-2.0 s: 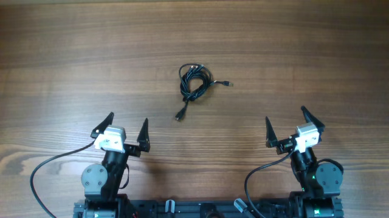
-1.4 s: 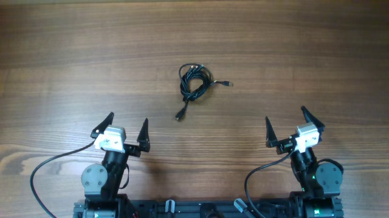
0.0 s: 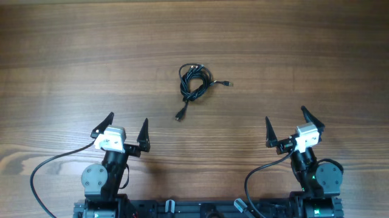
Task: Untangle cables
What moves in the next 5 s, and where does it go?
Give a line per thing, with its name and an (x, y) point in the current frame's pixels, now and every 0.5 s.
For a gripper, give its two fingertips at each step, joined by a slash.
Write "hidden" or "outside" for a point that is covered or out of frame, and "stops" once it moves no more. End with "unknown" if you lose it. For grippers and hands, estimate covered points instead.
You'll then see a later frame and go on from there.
robot's left gripper: (113, 113)/(145, 119) (113, 113)/(145, 119) (113, 112)/(145, 118) (113, 101)/(146, 108) (120, 85)/(150, 90) (121, 74)/(151, 75) (126, 76)/(154, 76) (126, 68)/(151, 58) (133, 78)/(153, 67) (164, 82)/(183, 76) (184, 85)/(201, 86)
robot's right gripper: (267, 118)/(301, 107) (267, 118)/(300, 107) (263, 121)/(295, 108) (257, 118)/(286, 101) (256, 107)/(284, 91) (256, 90)/(282, 79) (251, 78)/(273, 76) (226, 61)/(245, 64) (205, 79)/(217, 84) (213, 79)/(224, 85) (227, 80)/(239, 85)

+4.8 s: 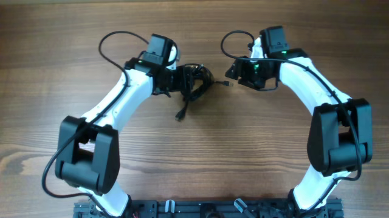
tangled black cable bundle: (196, 85) (197, 85) (197, 86) (196, 87) (190, 87) (187, 77) (188, 70) (196, 65) (204, 60) (203, 59) (208, 77)
robot's left gripper: (176, 85)/(195, 82) (188, 89)/(202, 91) (193, 90)/(199, 91) (199, 96)/(199, 96) (196, 90)/(197, 90) (192, 79)/(192, 79) (197, 76)/(197, 76) (199, 73)/(199, 73) (193, 58)/(193, 58) (175, 49)/(175, 49) (165, 75)/(166, 75)
robot's right gripper: (227, 75)/(238, 81) (227, 81)/(240, 86) (227, 82)/(240, 87) (227, 83)/(240, 87) (218, 78)/(229, 81) (197, 75)/(206, 77) (198, 69)/(207, 71) (205, 68)/(206, 69) (219, 70)/(219, 70) (228, 72)/(229, 72) (231, 82)/(232, 82)

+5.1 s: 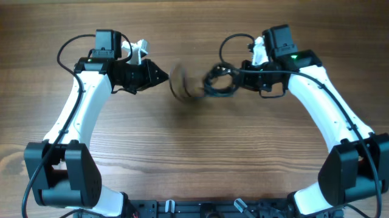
tangled black cable bundle: (210, 82) (234, 100) (233, 100) (232, 100) (224, 91) (217, 81) (207, 81) (207, 93) (193, 106) stops
robot's left gripper: (162, 79)/(168, 77) (167, 75)/(184, 74) (204, 80)/(219, 85) (217, 93)/(228, 98) (224, 93)/(224, 93) (203, 63)/(203, 63) (168, 60)/(168, 60) (172, 79)/(172, 79) (171, 90)/(189, 84) (155, 98)/(171, 95) (145, 89)/(160, 86)
robot's right gripper: (236, 82)/(237, 82) (241, 82)/(241, 82) (238, 82)/(239, 82) (237, 82)/(238, 82) (238, 82)/(238, 82) (239, 81)/(239, 81) (233, 82)/(234, 82) (226, 85)/(227, 85) (222, 83)/(231, 86) stops

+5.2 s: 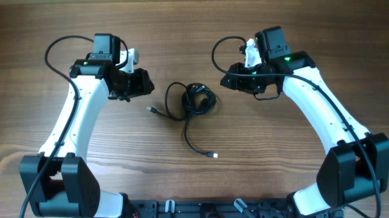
tangled black cable bundle: (193, 105) (194, 106) (195, 107) (196, 108) (197, 108) (199, 108) (200, 108) stops
robot's left gripper: (139, 91)/(153, 87) (153, 97)/(164, 95) (188, 104)/(195, 103) (197, 109)/(202, 108) (196, 108)/(201, 107) (195, 108)/(202, 107) (190, 112)/(198, 109) (192, 117)/(199, 113) (197, 120)/(202, 117) stops
robot's right gripper: (222, 83)/(233, 86) (221, 83)/(233, 86) (218, 85)/(230, 87) (201, 85)/(212, 88) (199, 99)/(205, 101) (215, 111)/(217, 112) stops

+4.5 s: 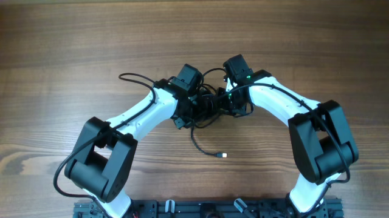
tangled black cable bundle: (200, 108) (201, 105) (202, 104) (201, 104) (202, 105) (201, 105) (200, 105) (198, 105) (196, 105) (194, 110) (194, 117)
robot's left gripper: (197, 122)/(202, 119) (197, 119)/(201, 117) (193, 113)/(193, 113) (195, 103)/(206, 102) (202, 106)/(213, 111) (204, 105)/(212, 110) (209, 109)/(210, 109) (201, 101)/(201, 101) (194, 99)/(195, 100) (181, 100)/(186, 102) (173, 108)/(183, 111)
robot's right gripper: (216, 110)/(218, 111) (217, 110)/(219, 111) (216, 110)/(218, 111) (213, 110)/(215, 110) (211, 102)/(212, 102) (210, 101)/(212, 101) (211, 100)/(212, 100) (213, 101)/(214, 102) stops

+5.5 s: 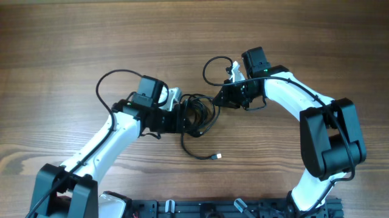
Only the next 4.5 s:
tangled black cable bundle: (194, 117) (194, 117) (194, 117) (196, 112) (199, 111) (201, 111) stops
robot's left gripper: (181, 126)/(191, 125) (190, 136)/(199, 131) (191, 138)/(200, 133) (196, 131)/(201, 129) (197, 130)/(203, 126) (198, 129)/(203, 125) (189, 123)/(194, 120) (177, 120)/(187, 115) (142, 106)/(153, 95) (124, 109)/(135, 95)
robot's right gripper: (214, 102)/(216, 103) (216, 103)/(219, 105) (218, 103)/(222, 104) (218, 103)/(222, 104) (218, 103)/(222, 105) (219, 103)/(222, 104) (219, 103)/(223, 105) (216, 104)/(224, 106) (200, 97)/(213, 93) (182, 109)/(194, 99)

